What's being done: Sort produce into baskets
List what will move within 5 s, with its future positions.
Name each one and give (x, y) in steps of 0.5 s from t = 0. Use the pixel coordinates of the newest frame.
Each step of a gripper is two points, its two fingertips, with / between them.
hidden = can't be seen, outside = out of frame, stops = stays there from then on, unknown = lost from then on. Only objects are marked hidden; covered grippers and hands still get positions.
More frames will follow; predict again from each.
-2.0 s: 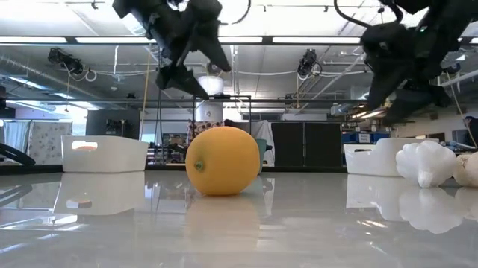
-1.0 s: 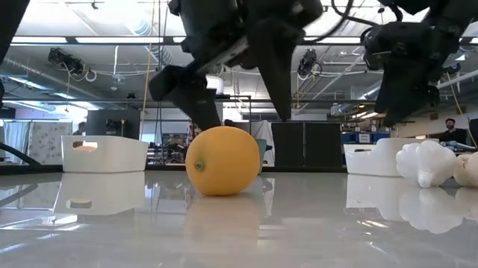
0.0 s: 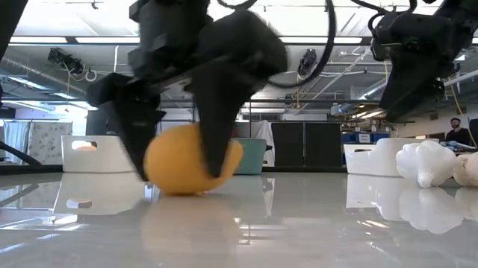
orange-yellow citrus fruit: (192, 159) (197, 148) (203, 136) (208, 110) (196, 83) (165, 94) (143, 114) (129, 126) (115, 138) hidden hidden
robot's left gripper: (145, 178)/(209, 176) (149, 177)/(186, 182) (163, 171)/(195, 175) (190, 133)/(215, 132) (184, 86)/(204, 83) (158, 106)/(173, 105) (129, 118)/(141, 122) (101, 129)/(120, 135) (103, 132)/(125, 137) (118, 115)/(143, 116) (164, 74)/(183, 64)
robot's right gripper: (381, 108)/(388, 120) (375, 110)/(384, 122) (372, 110)/(382, 121) (371, 110)/(382, 122) (365, 102)/(376, 117) (351, 101)/(366, 116) (336, 104)/(355, 118) (337, 106)/(355, 120) (341, 109)/(357, 122) (344, 109)/(359, 122) (352, 112)/(362, 124)

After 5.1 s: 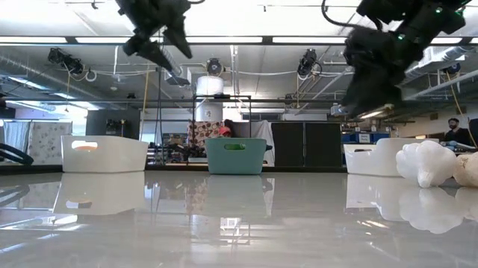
robot's left gripper: (173, 70)/(192, 59) (199, 73)/(207, 59) (241, 73)/(248, 52) (260, 82)/(277, 47) (261, 104)/(279, 72) (258, 107)/(273, 79) (267, 98)/(281, 76) (268, 97)/(282, 74) (267, 98)/(281, 75) (281, 90)/(297, 58) (317, 30)/outside
robot's right gripper: (340, 104)/(348, 116) (331, 99)/(344, 114) (404, 102)/(420, 116) outside outside outside outside outside outside outside outside

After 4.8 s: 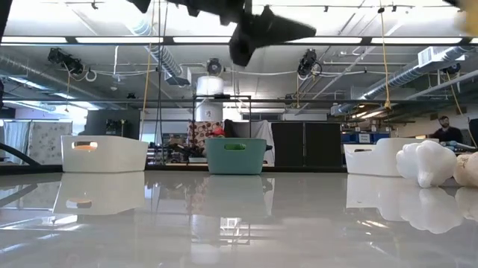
yellow lemon: (473, 16) hidden hidden hidden hidden hidden hidden hidden hidden hidden (269, 39)
robot's left gripper: (316, 33)/outside (325, 19)/outside outside outside outside outside outside outside outside outside (287, 39)/(295, 17)
robot's right gripper: outside/(455, 27) outside outside outside outside outside outside outside outside outside outside

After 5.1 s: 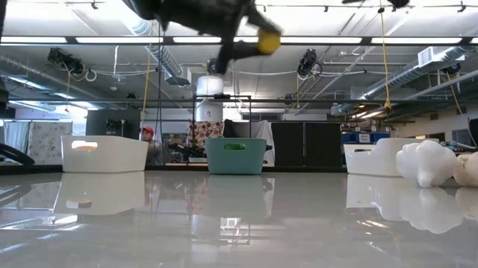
yellow lemon: (269, 39) (173, 88) (114, 112) hidden hidden hidden hidden hidden hidden hidden hidden
robot's left gripper: (272, 54)/(281, 35) (169, 103)/(182, 98) (97, 112)/(110, 116) (93, 134)/(113, 139) (121, 97)/(140, 96) (128, 76)/(137, 59) (83, 51)/(40, 1) outside outside outside outside
robot's right gripper: outside/(344, 6) (332, 14)/(348, 36) (334, 31)/(352, 50) (340, 28)/(356, 50) (339, 49)/(351, 66) (319, 46)/(327, 67) (325, 37)/(332, 63) (331, 31)/(337, 59) (329, 32)/(335, 59) (320, 31)/(328, 58) (314, 31)/(323, 57)

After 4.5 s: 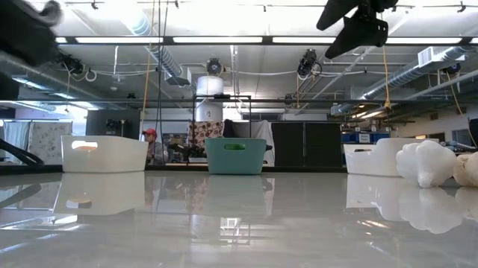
robot's right gripper: (320, 31)/(328, 58) (314, 31)/(323, 57) (308, 27)/(317, 54) (307, 29)/(317, 54) (307, 31)/(315, 56) (308, 31)/(316, 56) (308, 29)/(316, 55) (309, 28)/(317, 54) (309, 28)/(317, 54) (309, 27)/(316, 54) (307, 3)/(310, 39)

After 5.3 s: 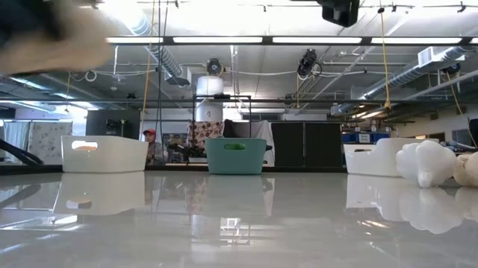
beige garlic bulb: (63, 41) (236, 19) (252, 3) (252, 4) (262, 19) (285, 47) (332, 83) (382, 112) (382, 127) (379, 137) hidden
robot's left gripper: (70, 72)/(62, 43) (236, 38)/(238, 28) (256, 11)/(256, 0) (255, 15)/(257, 5) (248, 27)/(255, 10) (209, 41)/(216, 23) (171, 69)/(176, 55) (144, 107)/(151, 101) (138, 114)/(147, 108) (137, 114)/(146, 107) (140, 113)/(148, 105)
robot's right gripper: outside/(292, 0) outside/(269, 24) outside/(260, 9) outside/(256, 11) outside/(256, 13) (278, 32)/(284, 47) (325, 77)/(333, 83) (372, 110)/(381, 109) (372, 126)/(382, 125) (370, 128)/(383, 126) (366, 126)/(382, 124)

